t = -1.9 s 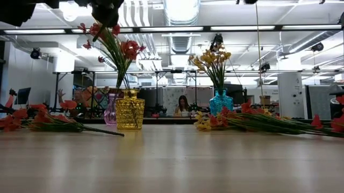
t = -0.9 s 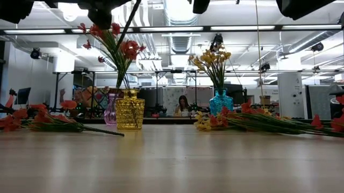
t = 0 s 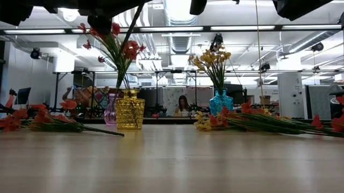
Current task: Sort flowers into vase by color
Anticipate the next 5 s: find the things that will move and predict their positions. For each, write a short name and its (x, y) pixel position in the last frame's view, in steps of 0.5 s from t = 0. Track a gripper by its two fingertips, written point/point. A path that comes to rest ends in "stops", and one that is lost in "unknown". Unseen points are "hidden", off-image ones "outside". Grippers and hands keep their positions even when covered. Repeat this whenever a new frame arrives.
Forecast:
red flower bunch: (137, 15) (139, 13) (142, 12) (144, 11) (145, 11) (146, 12) (147, 13) (148, 15) (148, 19) (146, 24) (145, 28)
robot's left gripper: outside (144, 23)/(143, 11) (94, 73)/(85, 63) (76, 84)/(68, 77) (77, 82)/(71, 75) stops
robot's right gripper: outside outside (150, 5)/(151, 5) outside (144, 5)/(144, 6) (144, 3)/(144, 4) (145, 5)/(145, 5) (147, 9)/(147, 9) (144, 17)/(144, 17) (143, 22)/(143, 23) (142, 26)/(142, 26)

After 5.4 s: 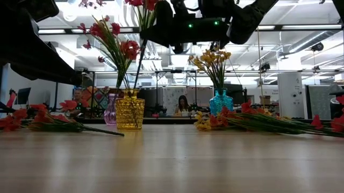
red flower bunch: (144, 32) (144, 34) (144, 36) (145, 39) (148, 46) (150, 52) (154, 55) (156, 55) (156, 55) (154, 51) (154, 51)
yellow glass vase: (130, 110) (130, 110) (130, 110) (130, 110) (130, 110) (130, 110) (134, 110) (137, 110) stops
robot's right gripper: (141, 34)/(141, 34) (141, 35)/(141, 35) (140, 39)/(140, 39) (140, 39)/(140, 39) (138, 44)/(142, 47) (137, 53)/(144, 60) (147, 62)/(154, 69) (147, 56)/(154, 63) (148, 56)/(156, 62) (147, 53)/(156, 59) (149, 54)/(156, 58)

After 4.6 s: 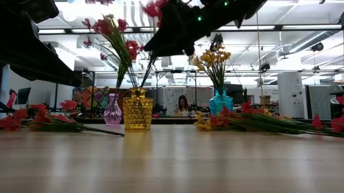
red flower bunch: (153, 50) (155, 51) (149, 45) (146, 45) (146, 47) (146, 47) (148, 49) (149, 50) (145, 47) stops
robot's left gripper: (77, 84)/(72, 78) (77, 84)/(72, 78) (78, 83)/(73, 78) (78, 83)/(73, 77) (78, 83)/(73, 77) (78, 83)/(74, 77) (79, 83)/(74, 77) (79, 83)/(74, 77) (101, 44)/(106, 43) (123, 59)/(129, 61) (134, 63)/(139, 63)
robot's right gripper: (146, 50)/(154, 55) (148, 52)/(155, 56) (145, 45)/(148, 46) (147, 48)/(145, 42) (150, 56)/(145, 48) (149, 54)/(145, 47) (146, 51)/(149, 51) (144, 49)/(149, 52) (141, 42)/(144, 45) stops

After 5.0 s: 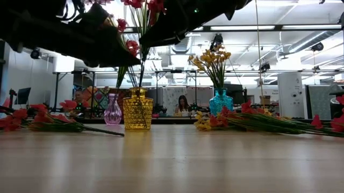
red flower bunch: (145, 47) (143, 49) (140, 51) (137, 53) (139, 53) (141, 54) stops
robot's left gripper: (134, 63)/(139, 63) (141, 63)/(146, 64) (144, 65)/(148, 66) (140, 58)/(146, 59) (135, 57)/(142, 61) (123, 52)/(128, 57) (94, 49)/(90, 50) (31, 36)/(7, 18) (21, 47)/(1, 36) (37, 52)/(26, 46) (24, 75)/(9, 69)
robot's right gripper: (140, 42)/(144, 45) (138, 38)/(142, 41) (138, 37)/(142, 41) (144, 39)/(147, 44) (150, 36)/(154, 42) (160, 30)/(164, 37) (193, 43)/(196, 49) (241, 61)/(244, 67) (189, 63)/(193, 72) (120, 91)/(137, 89) (106, 107)/(124, 104)

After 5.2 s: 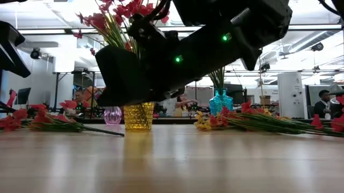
red flower bunch: (51, 121) (51, 121) (51, 121) (51, 121) (52, 121) (54, 121) (75, 124) (87, 126) (89, 126) (91, 126) (117, 123)
robot's left gripper: (24, 75)/(9, 69) (30, 74)/(17, 70) (31, 79)/(22, 79) (32, 79)/(23, 81) (32, 79)/(23, 81) (32, 79)/(24, 81) (32, 74)/(23, 75) (37, 69)/(30, 70) (38, 69)/(31, 69) (39, 68)/(31, 68) (55, 31)/(50, 24)
robot's right gripper: (102, 103)/(121, 101) (94, 118)/(114, 115) (96, 129)/(115, 125) (98, 137)/(115, 132) (100, 143)/(109, 141) (103, 143)/(103, 143) (143, 141)/(143, 141) (184, 129)/(186, 124) (108, 118)/(122, 113) (113, 145)/(122, 141) (160, 140)/(160, 139)

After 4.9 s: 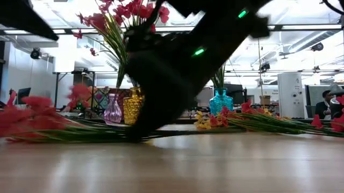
red flower bunch: (99, 124) (90, 54) hidden hidden hidden hidden hidden hidden hidden hidden hidden
robot's left gripper: (55, 39)/(51, 34) outside outside outside outside outside outside outside outside outside outside
robot's right gripper: (137, 143)/(138, 142) (203, 59)/(203, 59) outside outside outside outside outside outside outside outside outside

